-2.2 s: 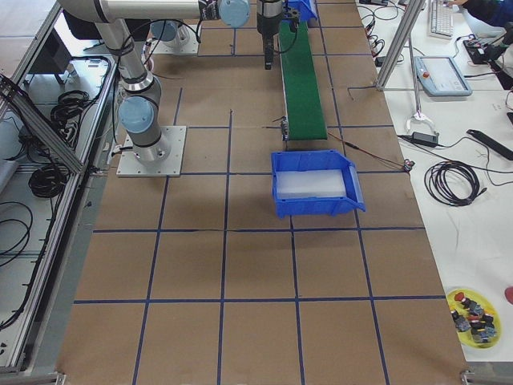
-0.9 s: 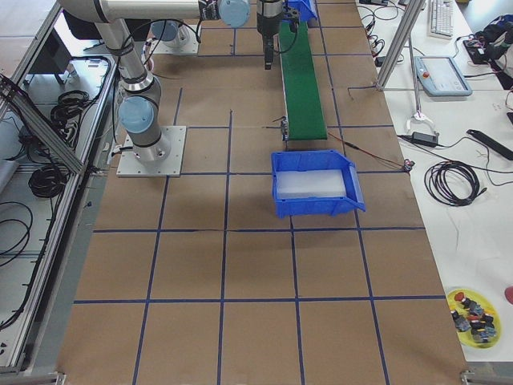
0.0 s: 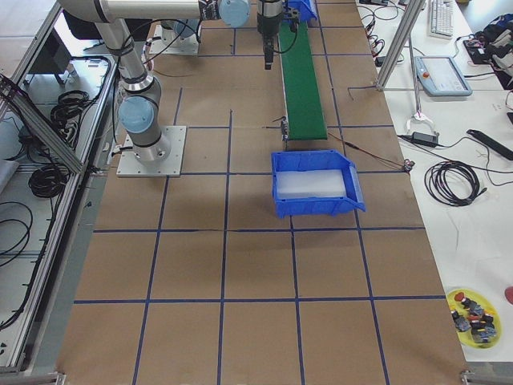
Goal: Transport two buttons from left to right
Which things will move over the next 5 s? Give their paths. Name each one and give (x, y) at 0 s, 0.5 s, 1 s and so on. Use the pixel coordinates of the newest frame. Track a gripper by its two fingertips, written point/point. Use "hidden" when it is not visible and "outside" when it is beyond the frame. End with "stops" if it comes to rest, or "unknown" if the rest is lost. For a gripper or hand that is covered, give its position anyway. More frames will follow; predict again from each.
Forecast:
robot's left gripper: outside outside outside outside/(267, 3) (270, 1)/(270, 9) (270, 6)/(270, 14) (269, 9)/(269, 15) (271, 7)/(271, 10) outside outside outside/(291, 1)

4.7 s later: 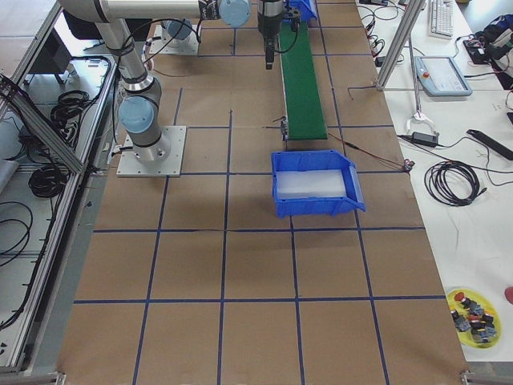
yellow-capped push button: hidden hidden hidden (294, 32) (294, 34) (293, 37) (294, 40) (294, 42) (295, 45) (295, 48) (296, 50)
robot's left gripper: outside (291, 7)/(291, 11) (293, 26)/(293, 30) (290, 33)/(290, 38) (290, 32)/(291, 36) (296, 15)/(298, 24) outside/(300, 4) outside outside outside outside

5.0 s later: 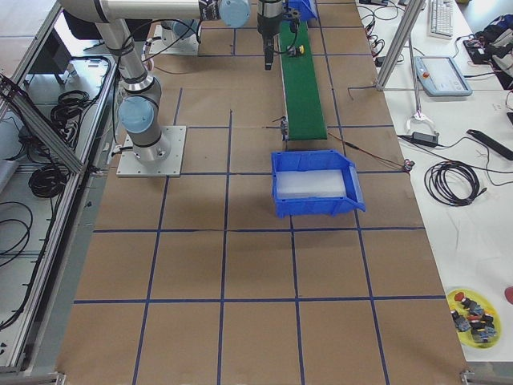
yellow-capped push button: (296, 51) (296, 53) (296, 56) (297, 59) (297, 62) (297, 65) (298, 67) (298, 71) (299, 74) (299, 77) (300, 80)
robot's left gripper: outside outside outside/(287, 7) (289, 3)/(289, 11) (289, 6)/(289, 14) (289, 8)/(289, 14) (291, 5)/(291, 9) outside outside outside outside

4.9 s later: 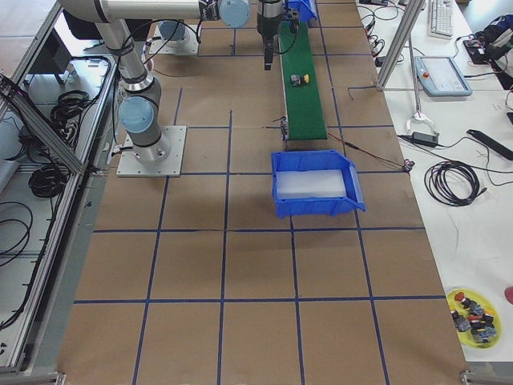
yellow-capped push button: (300, 79) (300, 83) (301, 87) (301, 91) (302, 95) (302, 98) (303, 102) (304, 106) (305, 107) stops
robot's left gripper: outside (292, 6)/(293, 11) (293, 22)/(294, 26) (295, 28)/(295, 33) (297, 23)/(298, 31) (291, 5)/(293, 15) outside/(276, 2) outside/(268, 1) stops
robot's right gripper: (267, 54)/(268, 70) (267, 54)/(267, 70) (267, 54)/(267, 69) (267, 54)/(267, 69) (267, 54)/(268, 69) (287, 64)/(288, 79) (303, 76)/(303, 91) (310, 91)/(309, 106) (307, 103)/(306, 117) (303, 109)/(303, 119) (306, 106)/(306, 113)

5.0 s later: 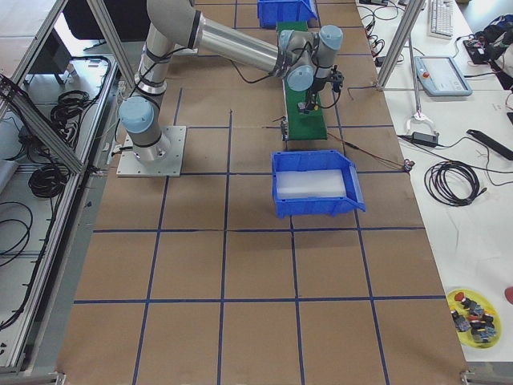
yellow-capped push button: (308, 107) (308, 132) (308, 158) (306, 174) (299, 179) (293, 184) stops
red-capped push button: hidden hidden hidden (298, 59) (299, 62) (299, 65) (300, 67) (300, 69) hidden hidden (302, 80)
robot's right gripper: (307, 106)/(306, 112) (315, 112)/(316, 120) (313, 157)/(314, 167) (301, 175)/(302, 184) (293, 180)/(293, 188) (292, 182)/(292, 191) (296, 178)/(295, 193) (317, 160)/(318, 181) (312, 127)/(316, 148) (308, 92)/(312, 110) (301, 68)/(303, 84)

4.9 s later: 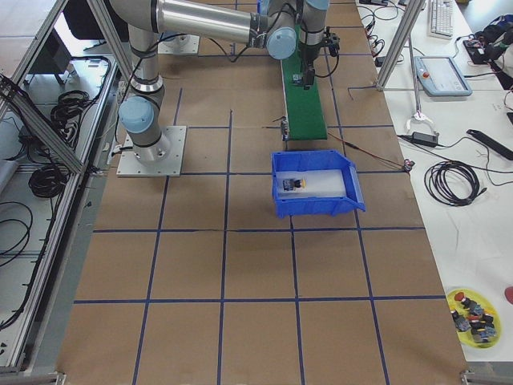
red-capped push button: (302, 79) (303, 83) (303, 86) (304, 90) (304, 93) (305, 97) (305, 100) (308, 100) (311, 99) (320, 114) (327, 143)
robot's right gripper: (302, 70)/(305, 86) (298, 68)/(300, 84) (297, 71)/(299, 87) (299, 74)/(301, 89) (303, 80)/(304, 95) (305, 86)/(306, 101) (306, 92)/(306, 107) (304, 99)/(305, 108) (313, 98)/(314, 105) (319, 113)/(321, 121) (327, 151)/(331, 160)

